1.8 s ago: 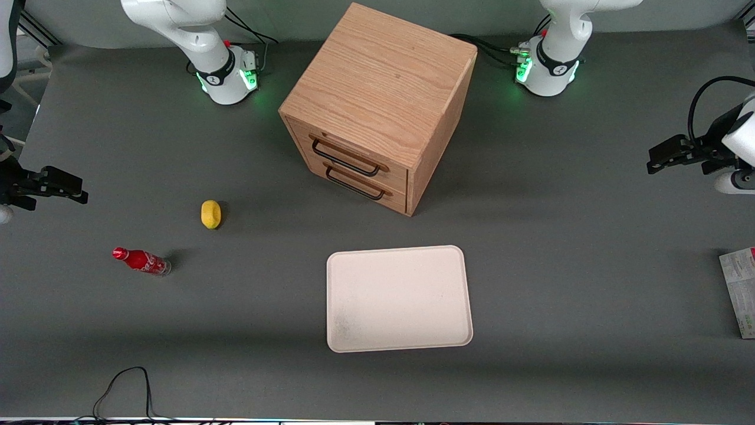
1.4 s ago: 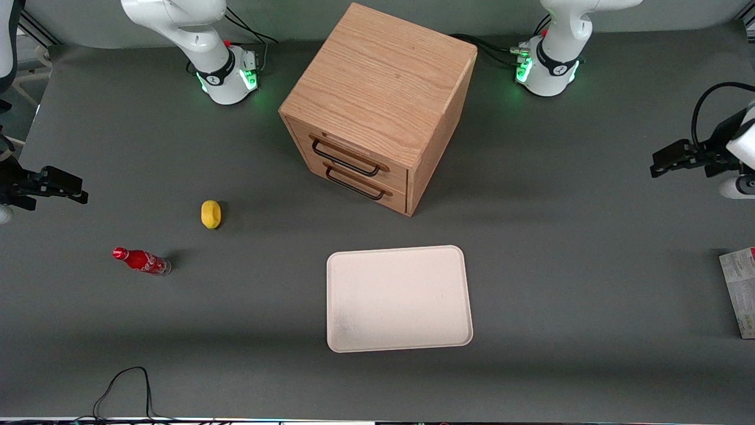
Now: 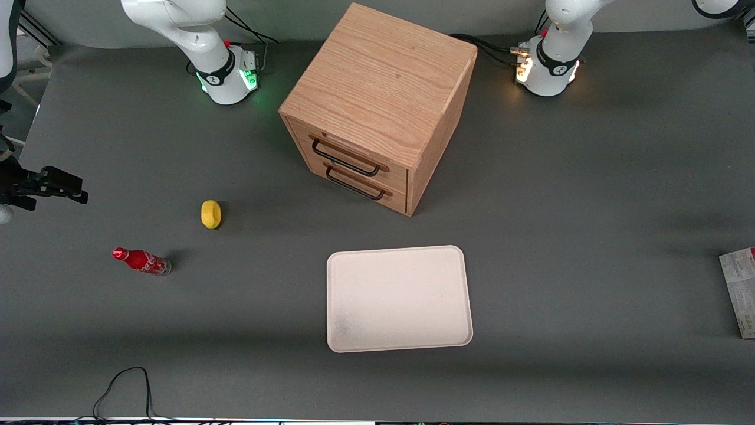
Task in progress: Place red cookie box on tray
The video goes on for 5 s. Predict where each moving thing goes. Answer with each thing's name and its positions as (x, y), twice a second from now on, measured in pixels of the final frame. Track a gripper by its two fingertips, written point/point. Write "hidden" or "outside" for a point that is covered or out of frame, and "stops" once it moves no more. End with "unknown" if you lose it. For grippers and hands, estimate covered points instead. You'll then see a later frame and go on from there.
red and white cookie box: (748, 293) (748, 293) (748, 293) (748, 293) (748, 293) (751, 292) hidden hidden hidden (694, 272) (632, 266)
right gripper: outside outside outside (740, 280)/(754, 279) (744, 284)/(754, 283) outside outside outside outside (697, 263)/(715, 262) (628, 258)/(645, 256)

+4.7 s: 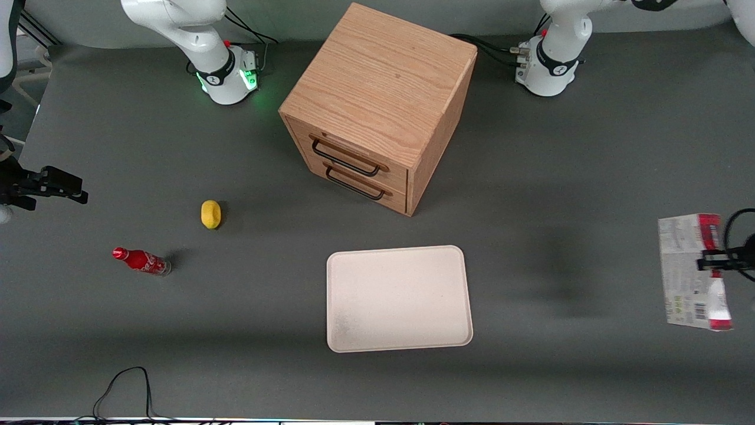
red and white cookie box: (694, 272) (596, 264) (541, 270) (485, 276) (461, 280) (458, 283) stops
right gripper: (697, 263)/(715, 262) (589, 256)/(606, 253) (532, 263)/(548, 261) (476, 270)/(490, 269) (453, 275)/(466, 273) (451, 278)/(464, 277) (449, 281)/(465, 279) (448, 276)/(473, 274) (498, 247)/(515, 242) (614, 202)/(612, 188) (625, 202)/(623, 187)

